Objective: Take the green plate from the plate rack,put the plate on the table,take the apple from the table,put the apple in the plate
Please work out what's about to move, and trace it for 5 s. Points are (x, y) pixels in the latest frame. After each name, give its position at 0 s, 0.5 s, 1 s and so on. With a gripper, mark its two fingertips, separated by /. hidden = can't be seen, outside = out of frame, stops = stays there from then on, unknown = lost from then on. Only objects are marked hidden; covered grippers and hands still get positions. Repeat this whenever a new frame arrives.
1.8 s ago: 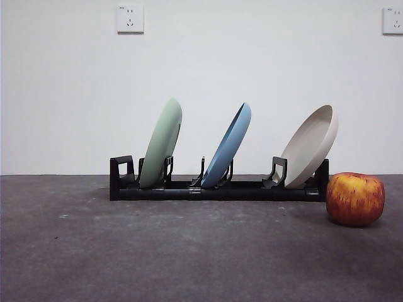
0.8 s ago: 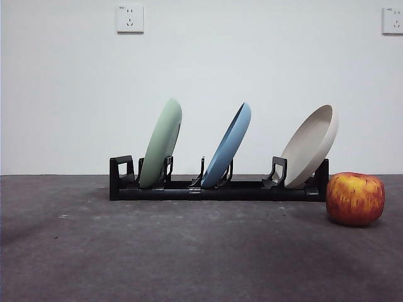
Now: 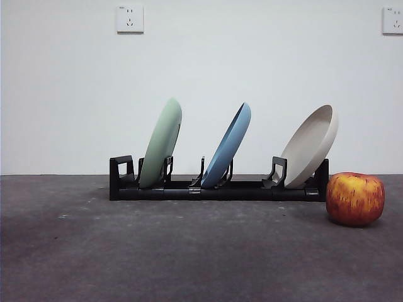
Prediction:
green plate: (161, 143) (161, 143) (161, 143) (161, 143) (161, 143) (161, 143) (162, 140) (157, 81) (165, 70) (185, 164) (206, 225)
left gripper: outside outside (14, 30)/(48, 0) (108, 39)/(143, 6) (141, 98)/(177, 79) (162, 123)/(185, 117) (166, 117)/(179, 118) (163, 48)/(173, 51) (174, 45)/(184, 51) (191, 163)/(203, 174) (192, 233)/(228, 252)

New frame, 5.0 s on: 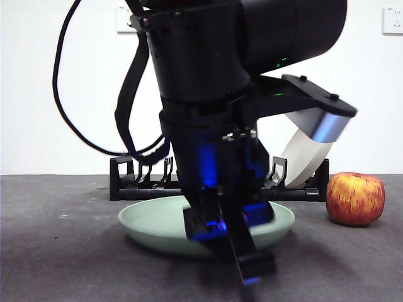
red-yellow apple: (355, 199) (355, 199) (355, 199) (355, 199) (359, 198) (309, 136) (214, 189) (221, 203) stops
left gripper: (192, 234)/(229, 253) (209, 116)/(252, 129) outside outside outside outside outside outside outside outside outside
right gripper: outside (392, 24)/(402, 41) (361, 101)/(402, 113) (332, 181)/(391, 187) (332, 204)/(385, 203) (281, 140)/(335, 142) (186, 197)/(243, 192) (193, 211)/(250, 203) (221, 129)/(284, 140) outside outside

